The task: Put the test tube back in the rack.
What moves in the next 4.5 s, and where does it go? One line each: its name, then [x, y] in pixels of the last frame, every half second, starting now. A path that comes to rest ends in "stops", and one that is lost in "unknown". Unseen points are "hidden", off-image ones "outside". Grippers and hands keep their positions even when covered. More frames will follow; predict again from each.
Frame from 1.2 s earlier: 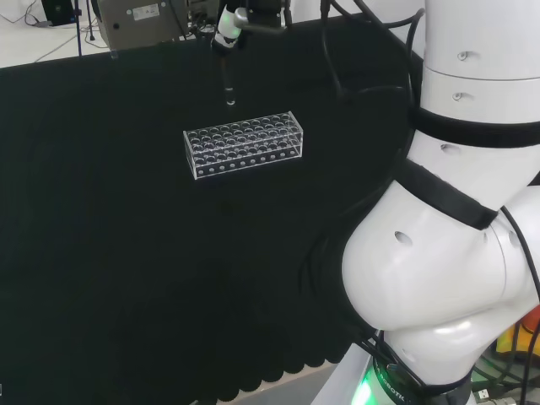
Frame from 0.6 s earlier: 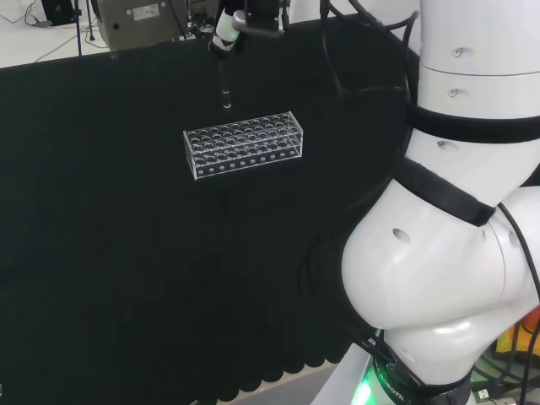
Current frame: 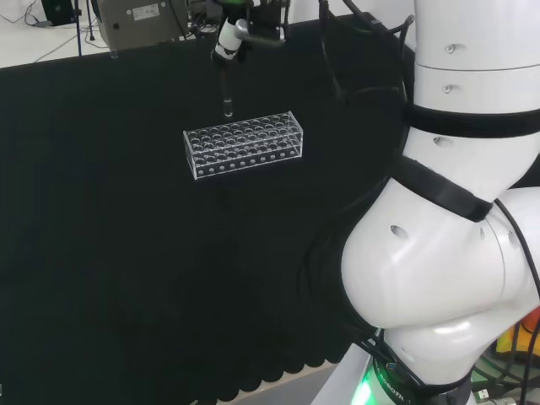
clear glass test tube: [225, 87] [229, 101] [228, 108] [227, 112] [228, 116] [229, 121] [229, 129] [229, 136] [228, 140] [226, 142]
robot's hand: [236, 59] [239, 74] [238, 82] [237, 85] [238, 89] [239, 94] [238, 102] [238, 110] [236, 118] [235, 120]

